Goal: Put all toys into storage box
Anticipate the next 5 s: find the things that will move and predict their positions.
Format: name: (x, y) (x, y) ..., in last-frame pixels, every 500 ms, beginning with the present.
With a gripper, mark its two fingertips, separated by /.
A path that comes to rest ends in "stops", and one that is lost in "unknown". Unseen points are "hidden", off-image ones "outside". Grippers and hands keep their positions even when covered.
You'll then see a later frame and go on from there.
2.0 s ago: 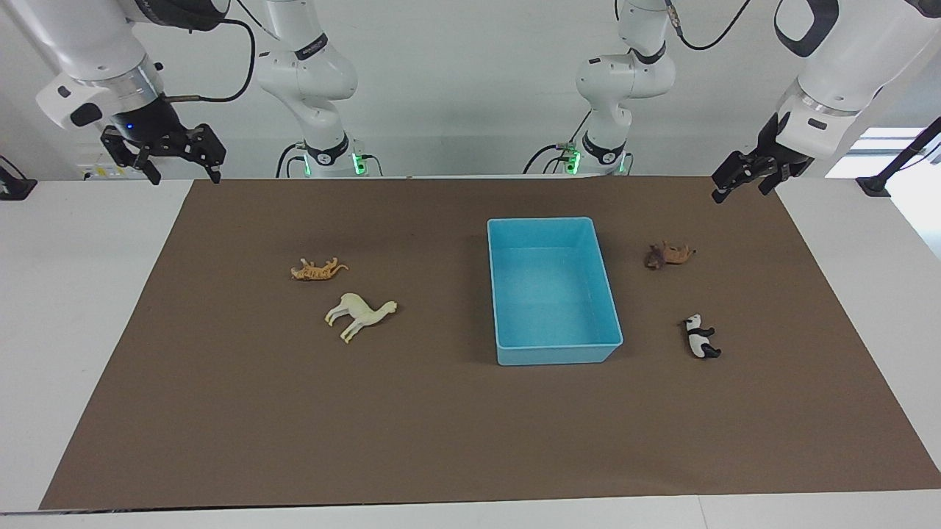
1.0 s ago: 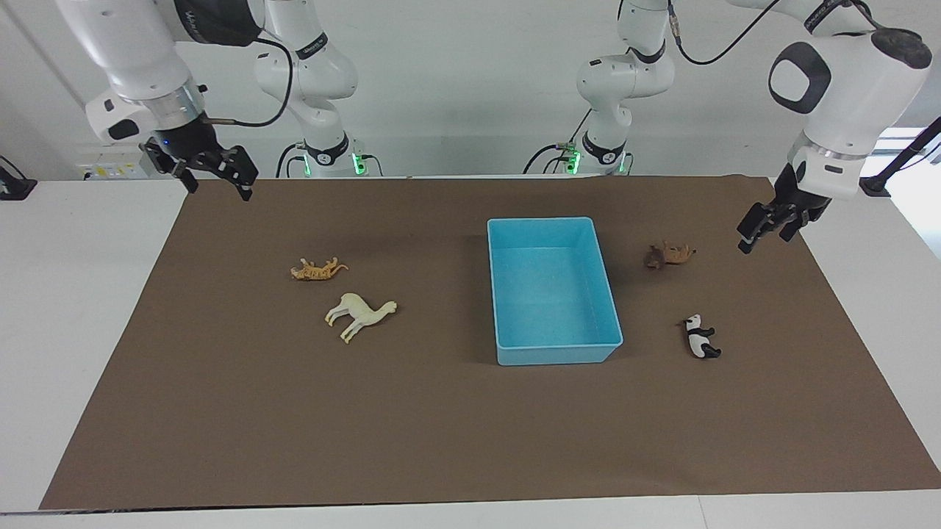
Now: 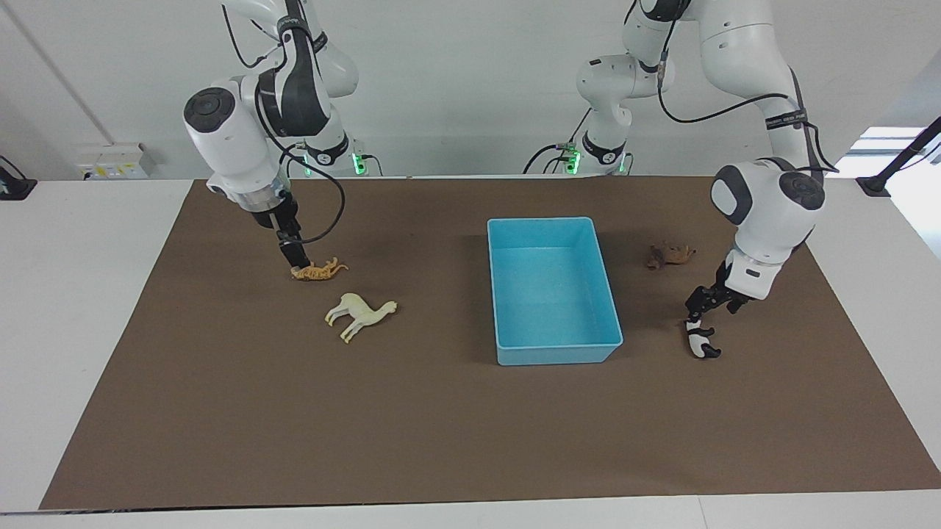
orange toy tiger: (318, 270) (318, 271) (319, 272) (319, 271) (319, 270) (316, 269) (316, 267) (319, 265) (325, 269) (362, 269) (510, 264)
black and white toy panda: (700, 338) (700, 338) (700, 338) (697, 331) (692, 323) (569, 306) (510, 310) stops
robot's left gripper: (696, 320)/(731, 310) (682, 325)/(714, 314) (685, 330)/(714, 320) (683, 332)/(696, 327) (670, 311)/(683, 304) (550, 298)/(563, 290) (594, 277)/(622, 255) (693, 261)/(724, 249) (659, 247)/(692, 244) (653, 240)/(686, 237) (651, 241)/(677, 239)
robot's right gripper: (297, 233)/(306, 266) (279, 241)/(289, 272) (299, 238)/(305, 272) (306, 242)/(310, 275) (312, 245)/(316, 278) (315, 251)/(318, 282) (317, 253)/(319, 281) (317, 266)/(318, 278) (298, 271)/(299, 283) (364, 275)/(368, 286) (519, 252)/(527, 260)

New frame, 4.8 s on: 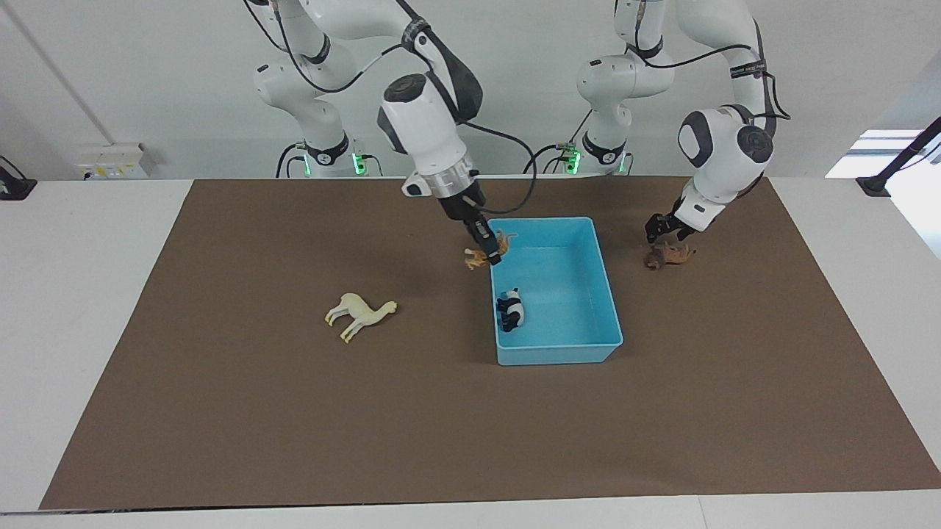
orange toy tiger: (487, 254) (557, 285) stops
brown toy lion: (669, 256) (669, 256) (666, 256) (677, 254) (679, 262) (621, 282) (569, 303) (560, 312) stops
robot's left gripper: (651, 241)/(681, 238) (654, 242)/(673, 240) (659, 242)/(666, 241) (666, 243)/(669, 243) (695, 233)/(698, 232) (608, 269)/(611, 267) (564, 272)/(574, 267) (637, 258)/(667, 240) (705, 224)/(746, 215) (719, 223)/(762, 216) (719, 223)/(762, 216)
robot's right gripper: (486, 257)/(492, 265) (517, 250)/(533, 268) (442, 265)/(467, 288) (358, 275)/(401, 281) (329, 299)/(370, 278) (337, 311)/(366, 281) (357, 316)/(383, 288) (350, 318)/(375, 291) (345, 320)/(370, 293) (337, 322)/(358, 301) (347, 325)/(362, 310)

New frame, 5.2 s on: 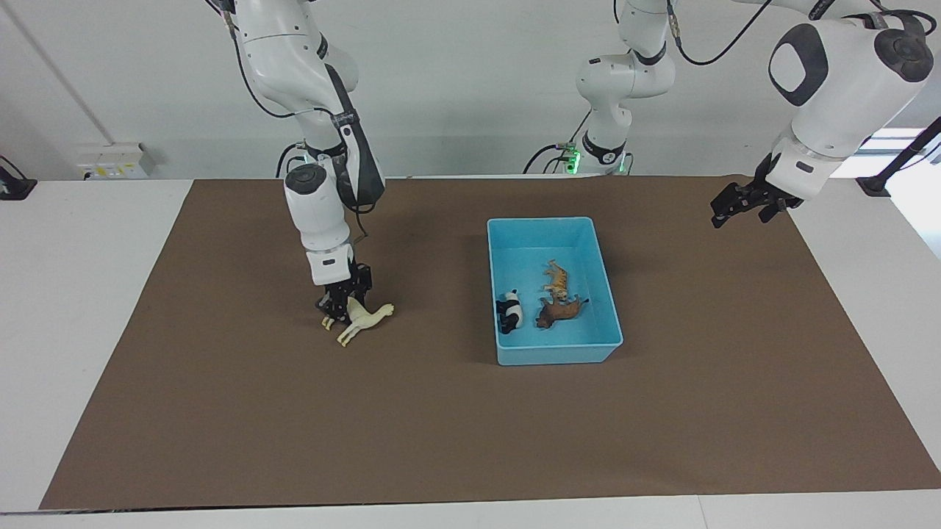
cream toy llama: (356, 317) (391, 281) (468, 244) (504, 247) (532, 244) (538, 257) (529, 278) stops
robot's right gripper: (348, 325)/(361, 312) (354, 295)/(373, 283) (458, 244)/(479, 239) (506, 251)/(525, 246) (521, 246)/(541, 241) (533, 248)/(554, 242) (505, 247)/(549, 236) (404, 253)/(455, 239) (271, 216)/(326, 214) (203, 213)/(255, 219) (199, 225)/(249, 232)

